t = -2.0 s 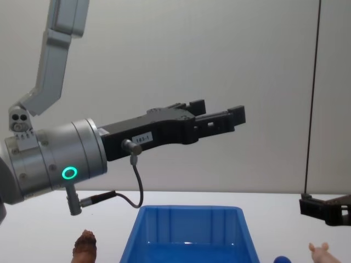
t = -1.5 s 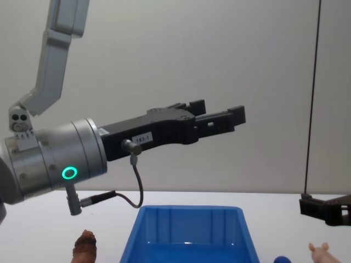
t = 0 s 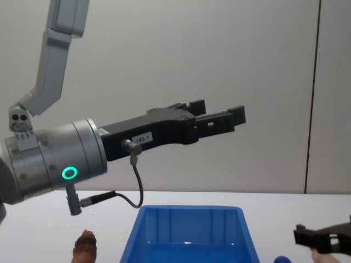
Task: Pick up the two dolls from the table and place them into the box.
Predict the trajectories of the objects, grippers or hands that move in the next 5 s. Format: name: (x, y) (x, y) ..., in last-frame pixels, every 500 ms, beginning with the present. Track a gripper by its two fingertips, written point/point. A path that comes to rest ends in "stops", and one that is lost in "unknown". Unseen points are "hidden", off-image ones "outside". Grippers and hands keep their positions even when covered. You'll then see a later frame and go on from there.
pink toy pig: (326, 260) (326, 260) (326, 260) (326, 260) (326, 257) (329, 245) hidden hidden hidden hidden hidden
robot's right gripper: (297, 229)/(347, 222) (293, 255)/(343, 247) outside outside outside (312, 250)/(331, 248) (274, 220)/(293, 217) (220, 224)/(238, 219) (188, 231)/(225, 220) (198, 230)/(243, 220) (240, 228)/(286, 221)

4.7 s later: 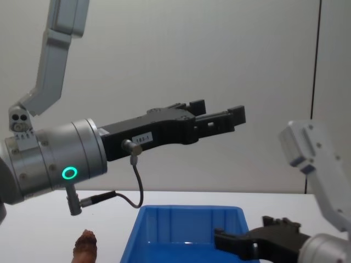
small blue toy: hidden (282, 261) hidden hidden (280, 261) (278, 253) (273, 228) (256, 205) (239, 204) hidden (203, 258)
robot's right gripper: (214, 228)/(259, 219) (254, 231)/(301, 224) (272, 245)/(320, 239) (265, 257)/(311, 250) outside/(291, 260) (262, 261)/(280, 257) (261, 227)/(275, 224) (246, 200)/(257, 198) (209, 211)/(224, 207) (186, 218)/(222, 209) (221, 212)/(267, 204)

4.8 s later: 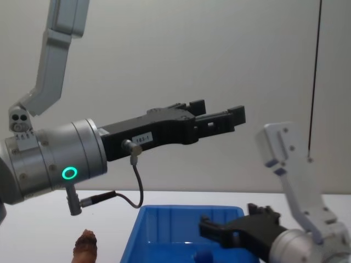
robot's left gripper: (201, 112)/(238, 121) (201, 112)/(238, 121) (198, 108)/(235, 116) (176, 100)/(213, 106) (148, 110)/(185, 111) (126, 134)/(165, 133) (102, 163)/(145, 162) (84, 184)/(129, 183) (70, 202)/(116, 203) (56, 228)/(102, 231) (48, 246)/(94, 251)
robot's right gripper: (201, 215)/(246, 206) (249, 210)/(297, 204) (272, 208)/(321, 203) (278, 208)/(328, 203) stops

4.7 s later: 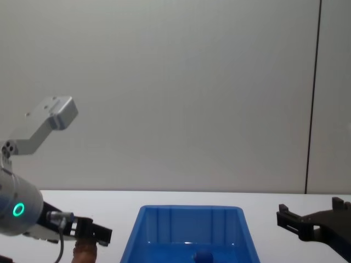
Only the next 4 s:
small blue toy: (203, 258) (203, 258) (203, 258) (203, 258) (203, 258) (203, 258) (203, 258) (210, 258) (216, 258)
brown toy lion: (84, 255) (84, 255) (83, 254) (82, 251) (93, 218) (122, 182) (155, 147) (175, 198) (195, 249)
robot's left gripper: (51, 237)/(98, 241) (49, 251)/(93, 255) outside outside (76, 228)/(92, 231) (109, 180)/(124, 183) (146, 154)/(161, 157) (178, 143)/(208, 146) (210, 137)/(242, 135)

